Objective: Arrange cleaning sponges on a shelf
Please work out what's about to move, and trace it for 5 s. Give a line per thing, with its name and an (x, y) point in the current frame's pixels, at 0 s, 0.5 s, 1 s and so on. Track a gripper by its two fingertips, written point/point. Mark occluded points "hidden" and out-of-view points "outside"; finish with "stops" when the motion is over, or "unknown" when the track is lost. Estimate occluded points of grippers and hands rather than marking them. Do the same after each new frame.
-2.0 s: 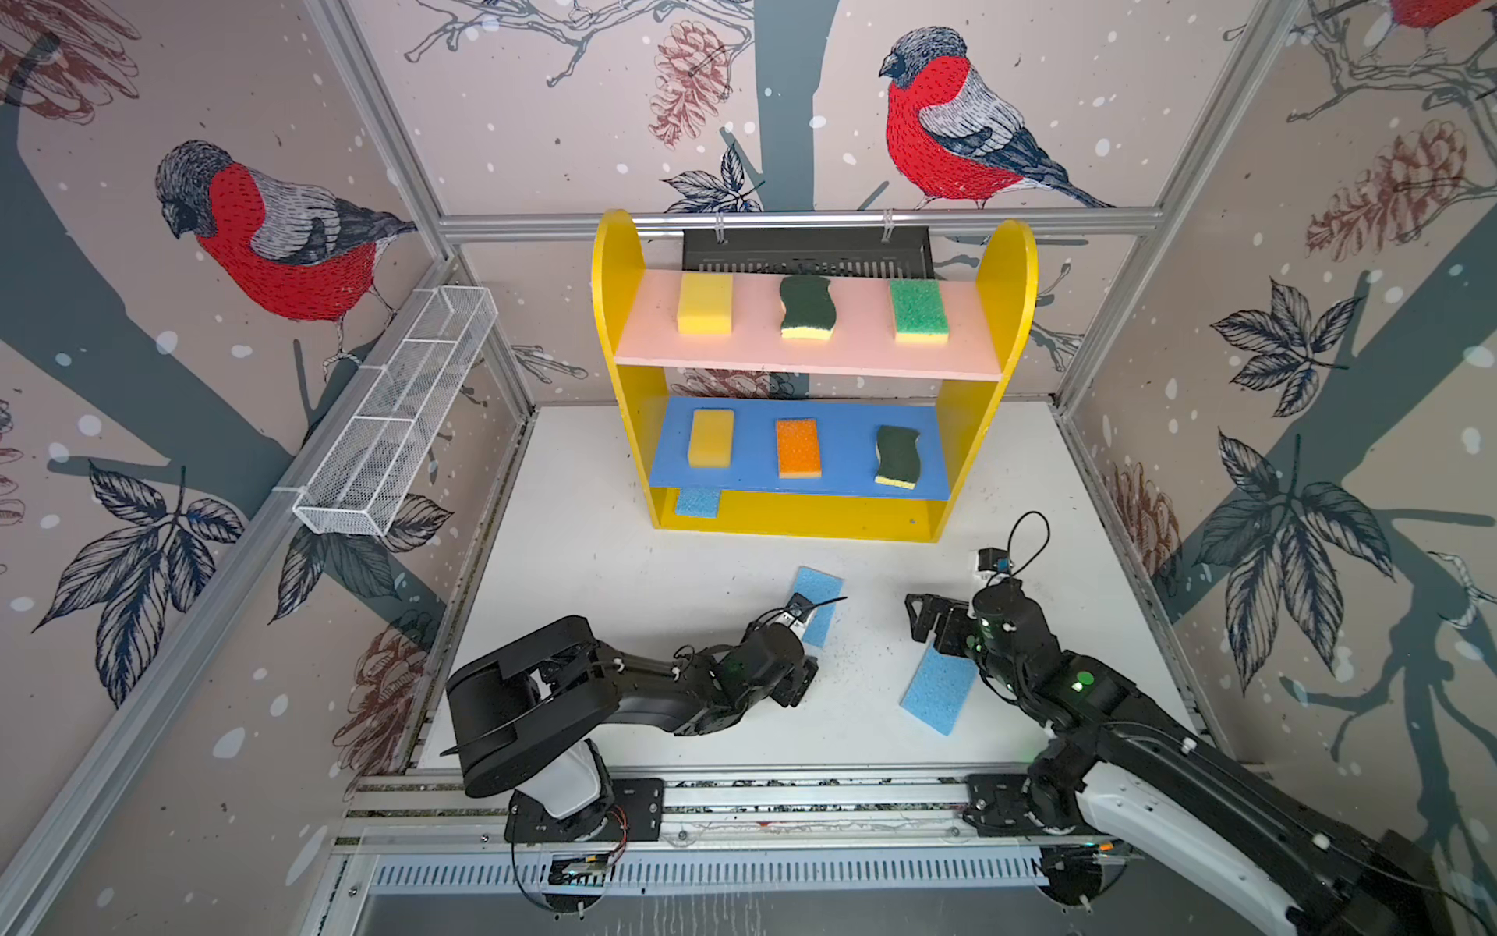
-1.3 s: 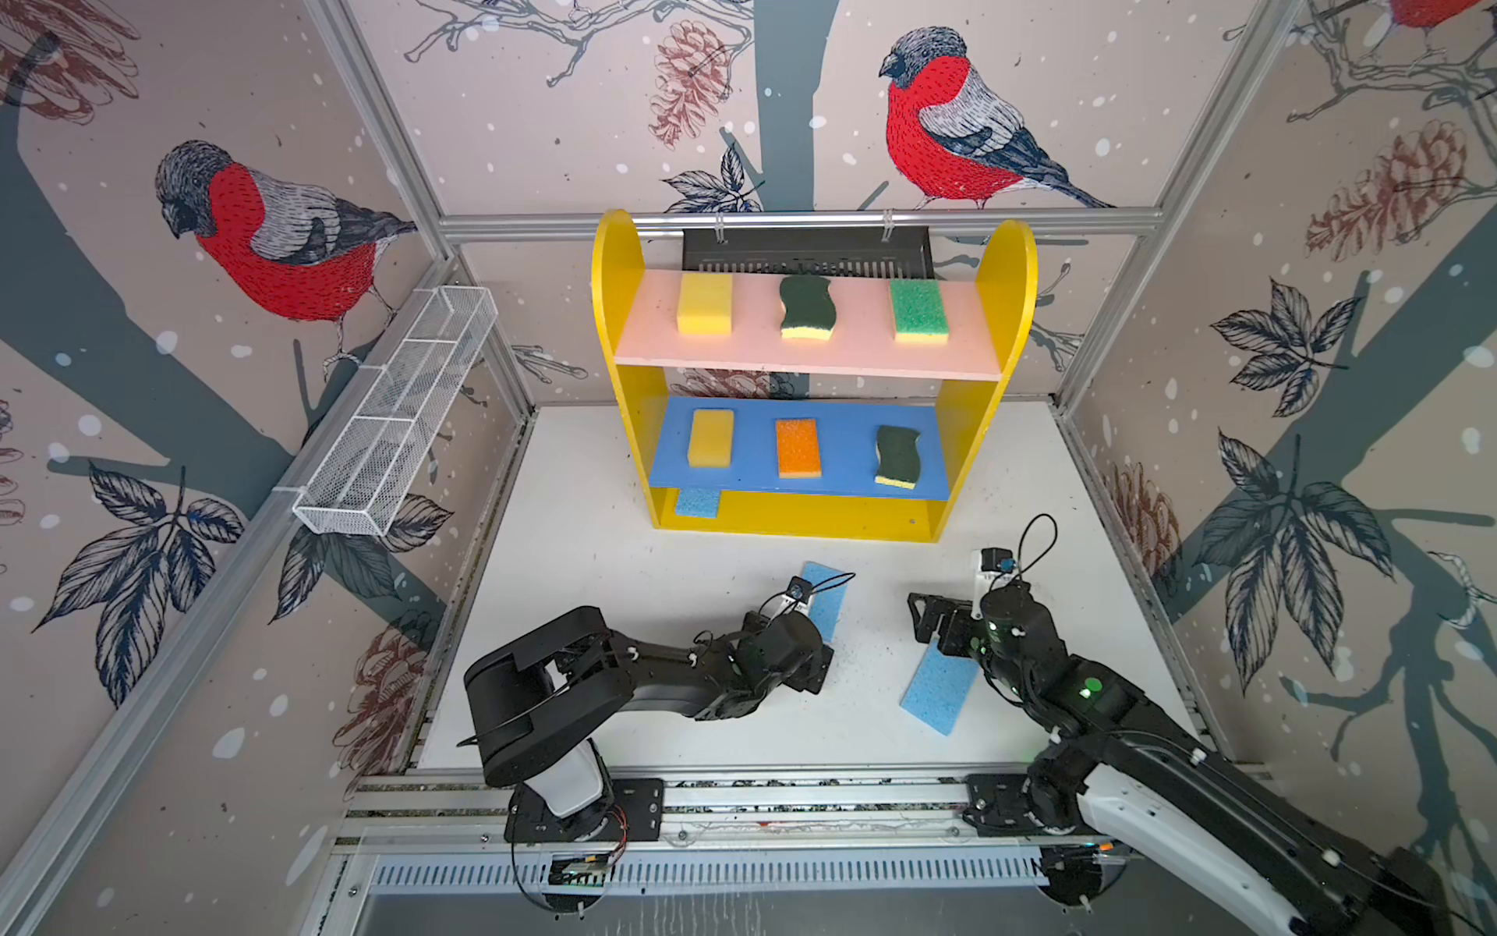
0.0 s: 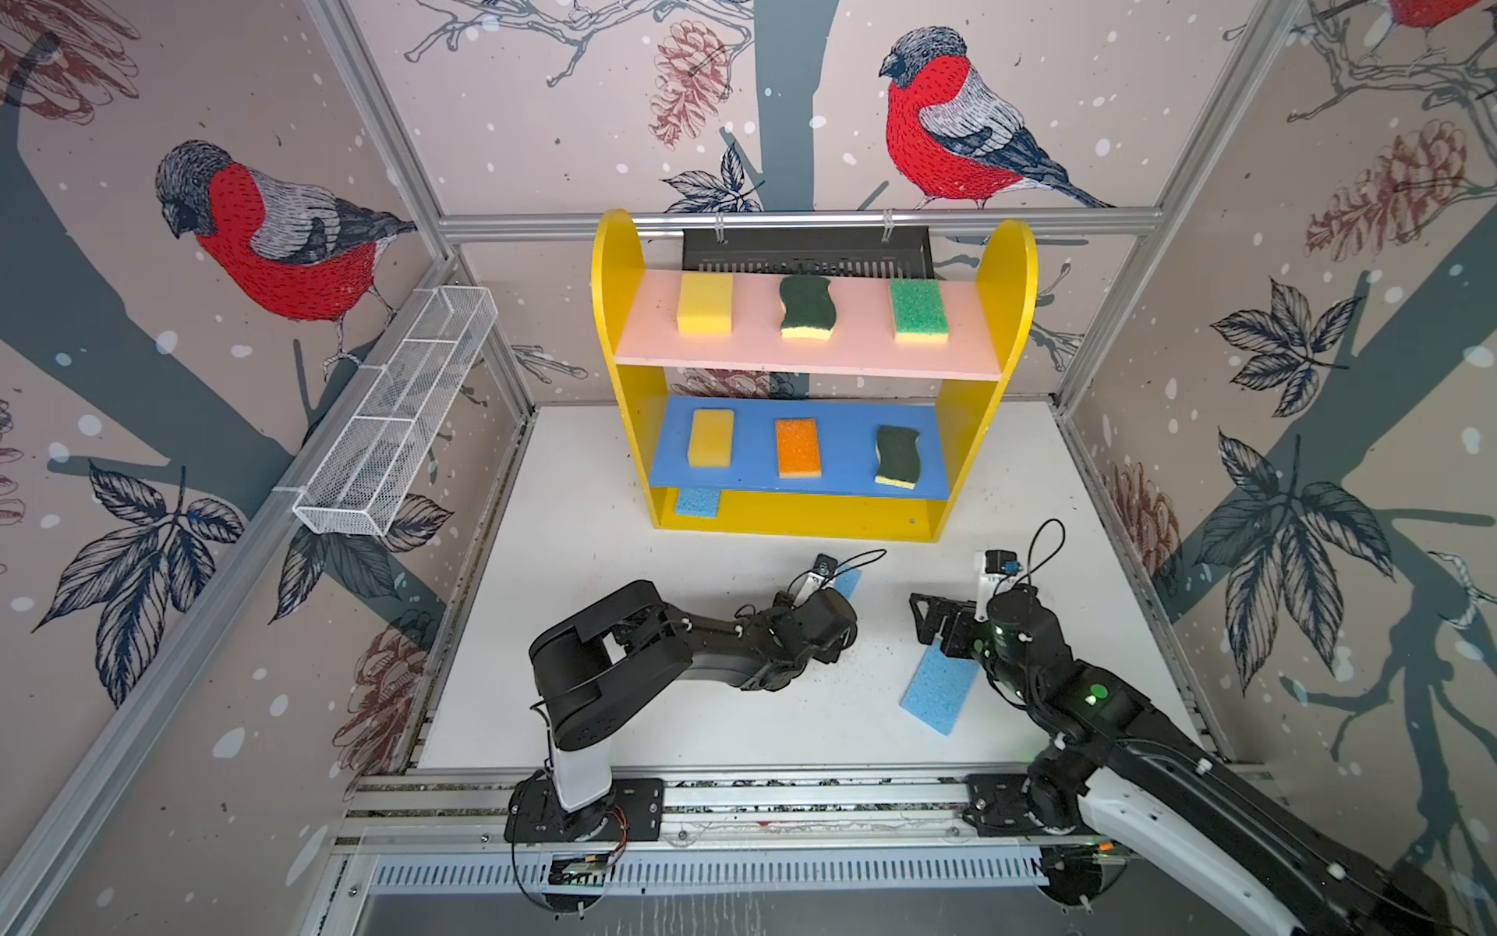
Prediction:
blue sponge: (828, 599) (805, 597) (776, 585) (782, 563) (775, 538) (780, 528) (784, 519) (787, 515) (788, 515) hidden hidden
robot's left gripper: (798, 607)/(837, 624) (776, 610)/(814, 620) (747, 604)/(786, 607) (752, 584)/(791, 585) (756, 559)/(795, 558) (761, 542)/(799, 540) (765, 533)/(802, 532) (768, 528)/(805, 527) stops

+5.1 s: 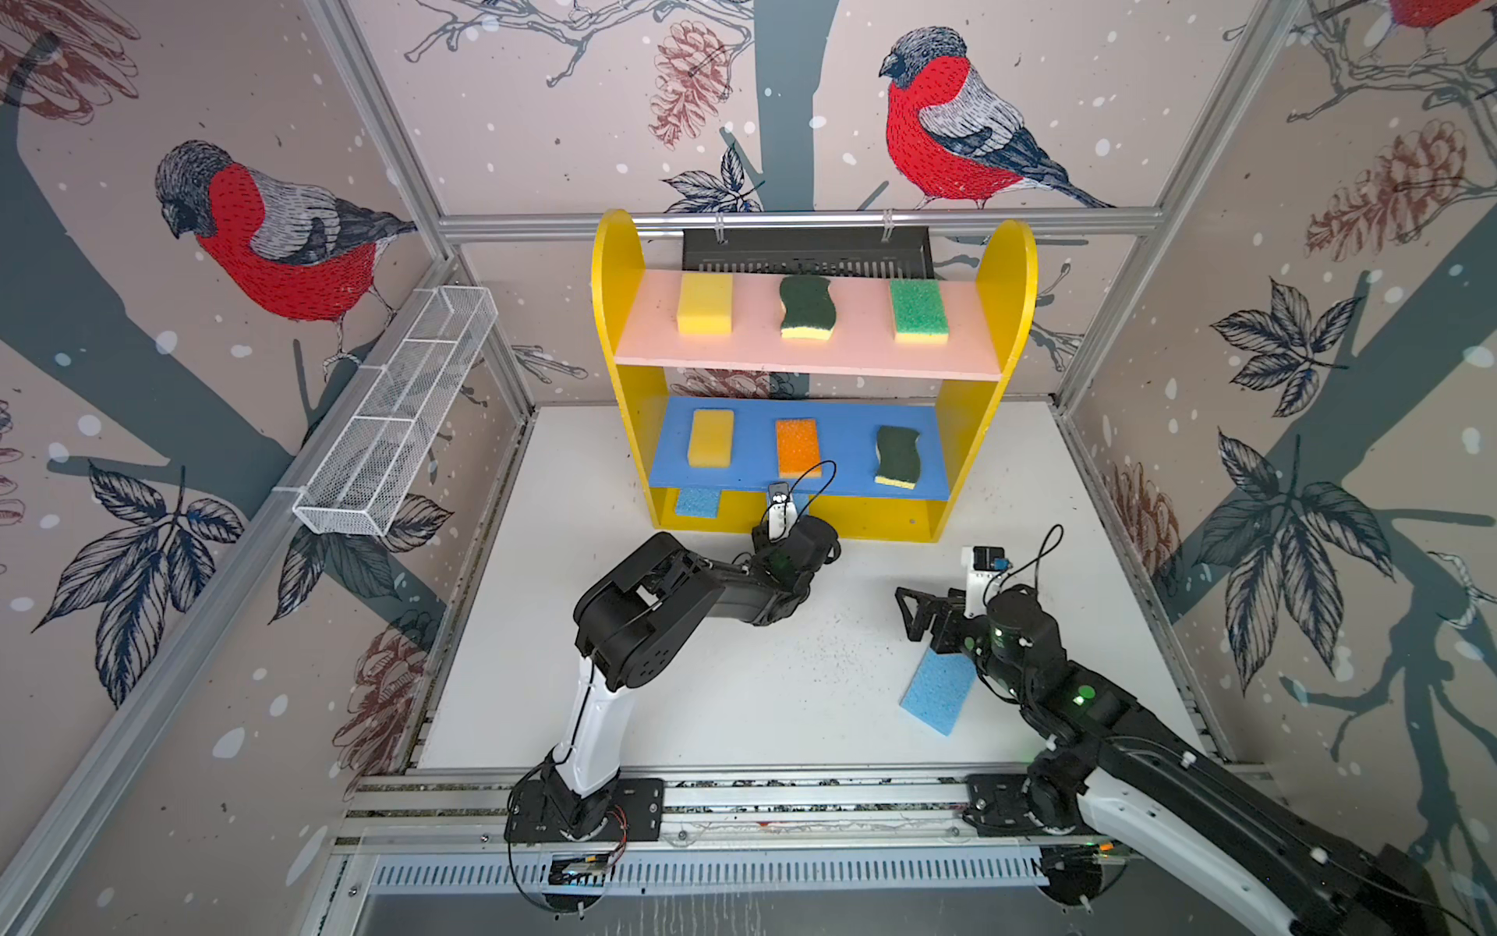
robot's left gripper: (770, 523)/(806, 518) (768, 522)/(807, 517) (768, 520)/(809, 516) (766, 522)/(808, 518) (764, 522)/(808, 519) (758, 535)/(802, 532) (750, 588)/(786, 583) (766, 590)/(791, 586) (776, 576)/(791, 573) stops

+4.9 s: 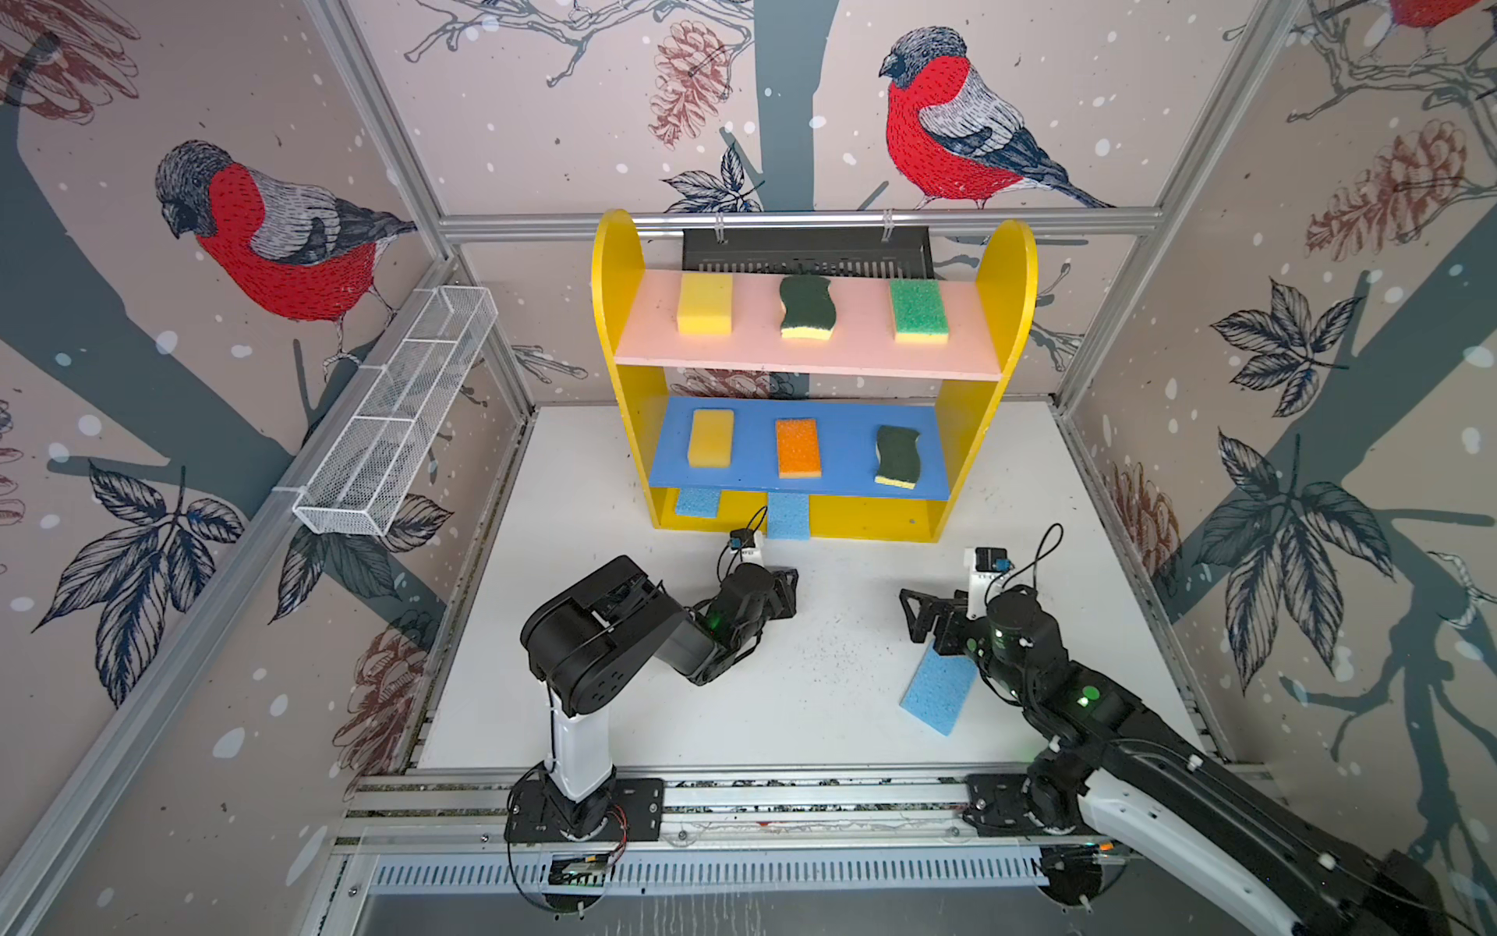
robot's left gripper: (780, 574)/(796, 572) (781, 569)/(790, 568) (780, 561)/(787, 558) (784, 561)/(790, 557) (786, 548)/(789, 545) (786, 539)/(788, 536) (789, 532)/(790, 530) (789, 525)/(790, 523) stops

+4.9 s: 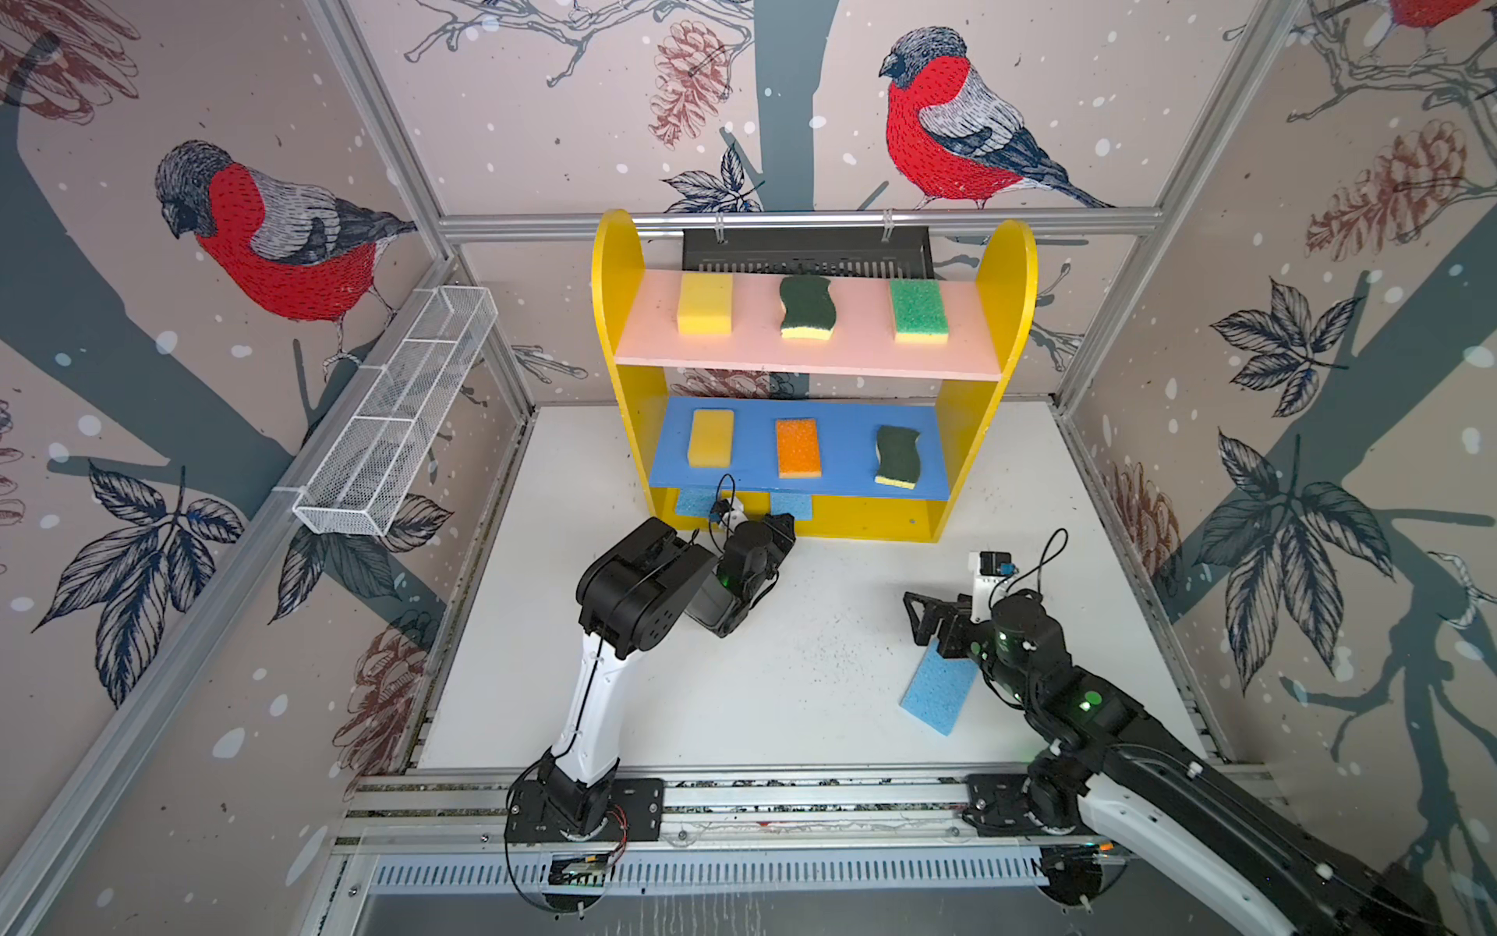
robot's left gripper: (789, 519)/(790, 516) (781, 529)/(784, 525) (763, 532)/(774, 526) (734, 563)/(753, 559) (715, 577)/(742, 575) (707, 588)/(738, 589) (707, 599)/(738, 600) (704, 598)/(735, 598) (700, 602)/(731, 601) stops
robot's right gripper: (905, 596)/(956, 597) (905, 594)/(956, 596) (908, 591)/(960, 599) (905, 599)/(958, 615) (903, 639)/(961, 667) (902, 690)/(963, 726) (910, 693)/(970, 735) (903, 688)/(964, 723) (901, 692)/(963, 721) (906, 697)/(962, 721) (914, 701)/(972, 727)

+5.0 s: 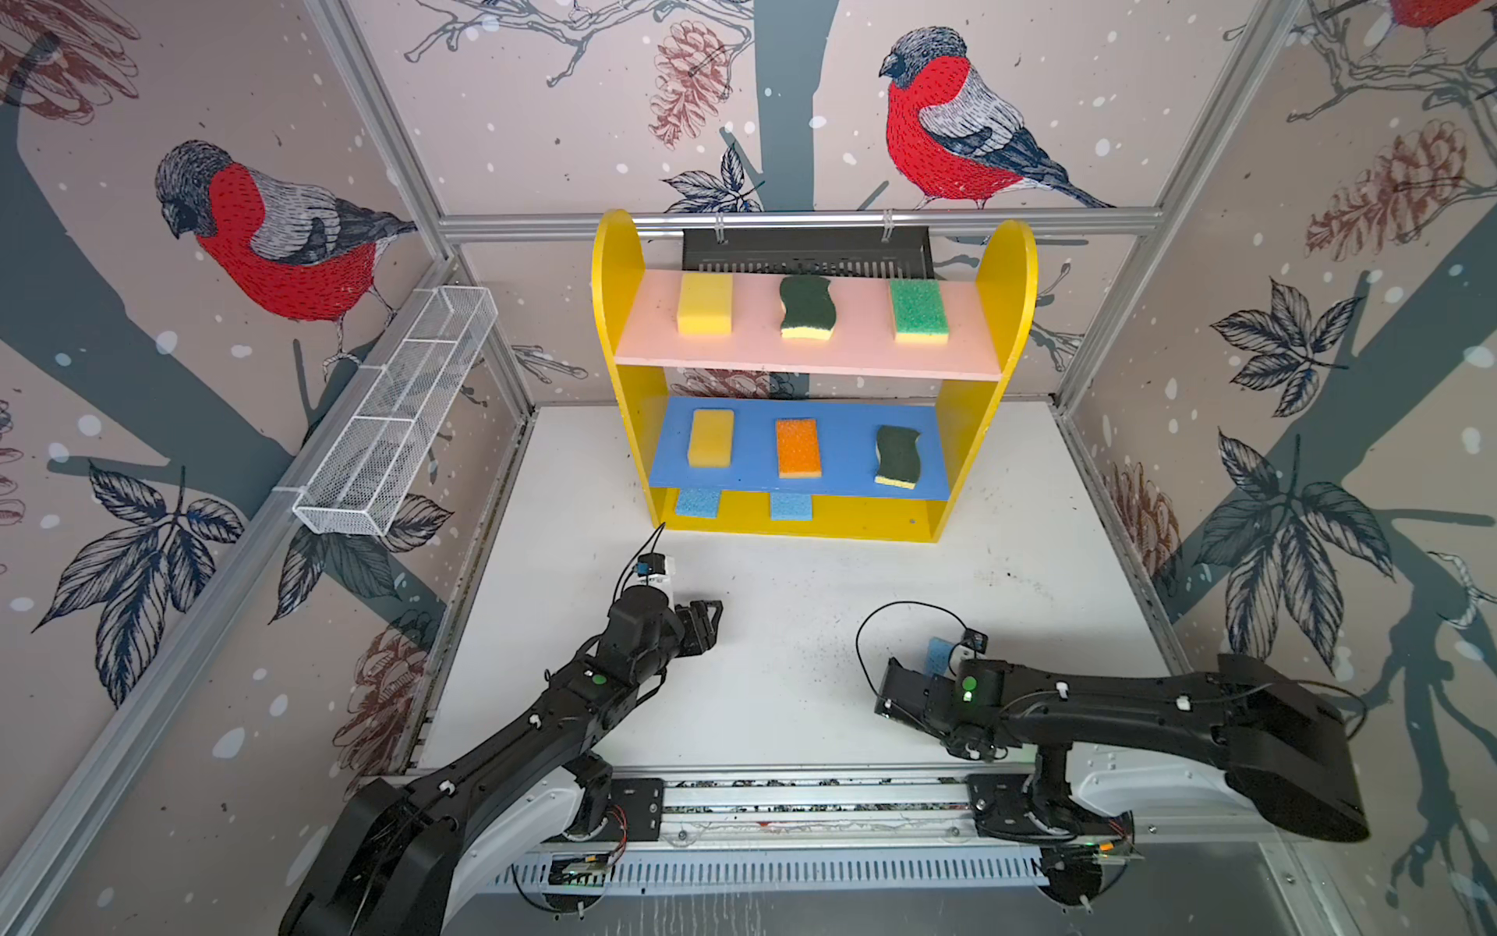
blue sponge: (933, 679) (934, 676) (947, 676) (914, 658) (900, 599) (887, 541) (890, 529) hidden hidden hidden hidden
robot's left gripper: (691, 609)/(721, 604) (692, 609)/(721, 604) (698, 608)/(726, 602) (687, 595)/(716, 589) (680, 594)/(709, 585) (679, 584)/(708, 575) (681, 577)/(710, 568) (686, 575)/(714, 566) (688, 574)/(716, 566) (692, 578)/(719, 569) (699, 578)/(725, 570)
robot's right gripper: (914, 701)/(972, 727) (918, 698)/(969, 720) (930, 699)/(972, 717) (898, 682)/(938, 690) (886, 615)/(925, 618) (867, 571)/(905, 571) (869, 553)/(906, 554) (877, 546)/(913, 549) (873, 540)/(909, 543) (873, 533)/(908, 537) (868, 525)/(905, 529)

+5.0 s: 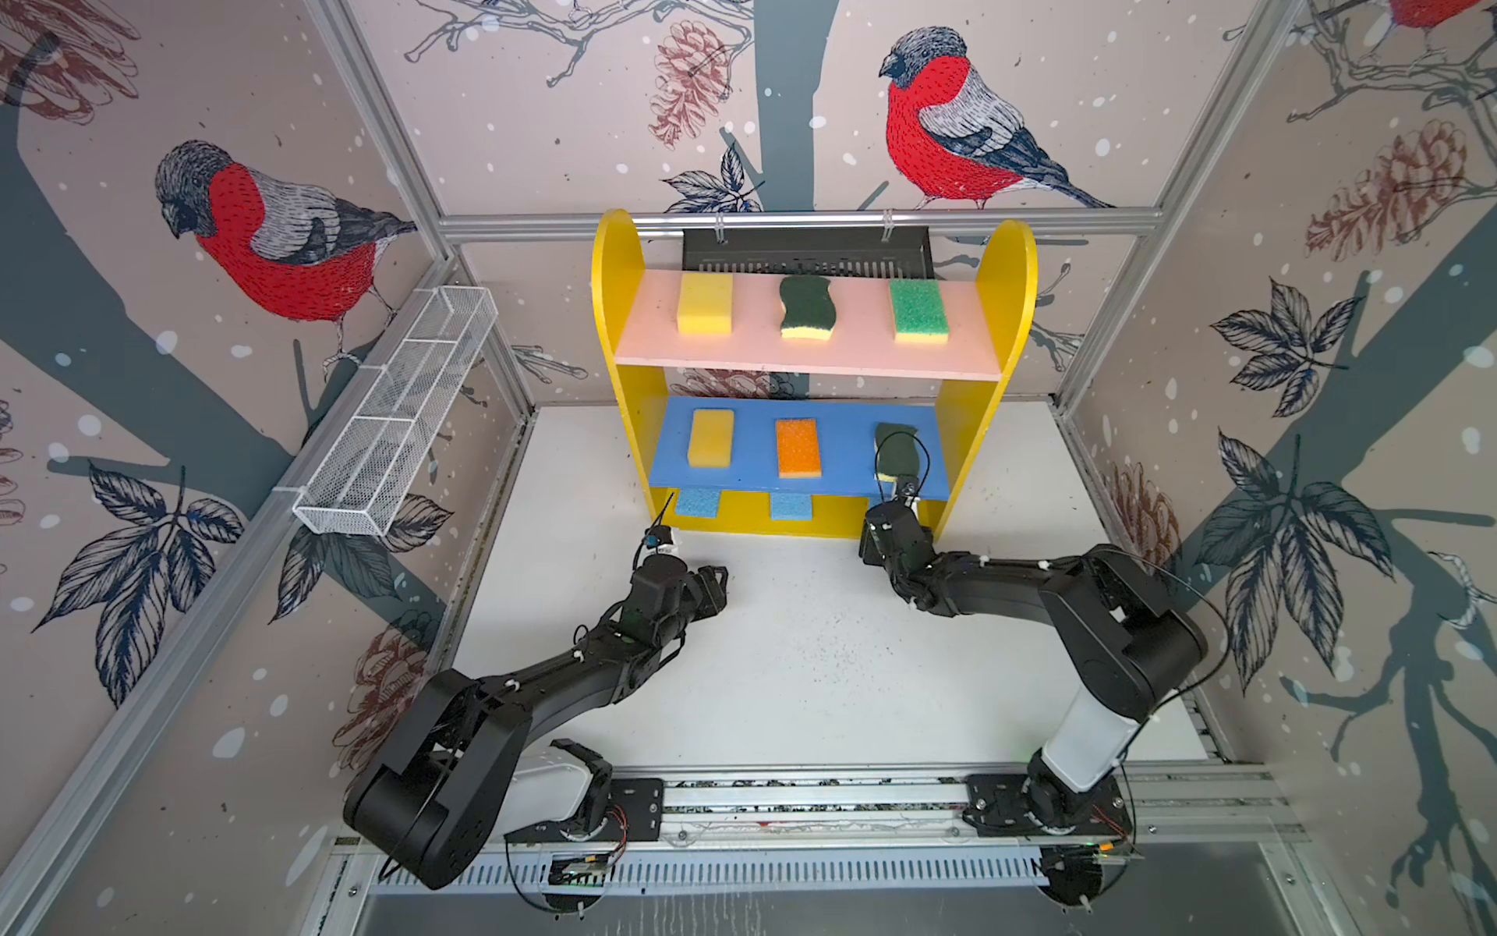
robot's right gripper: (868, 525)/(905, 529) (865, 519)/(904, 524) (865, 518)/(905, 523) (861, 522)/(903, 525) (856, 541)/(901, 544) (876, 560)/(905, 564) (891, 570)/(894, 571) (889, 573)/(890, 573) (884, 569)/(885, 569) stops

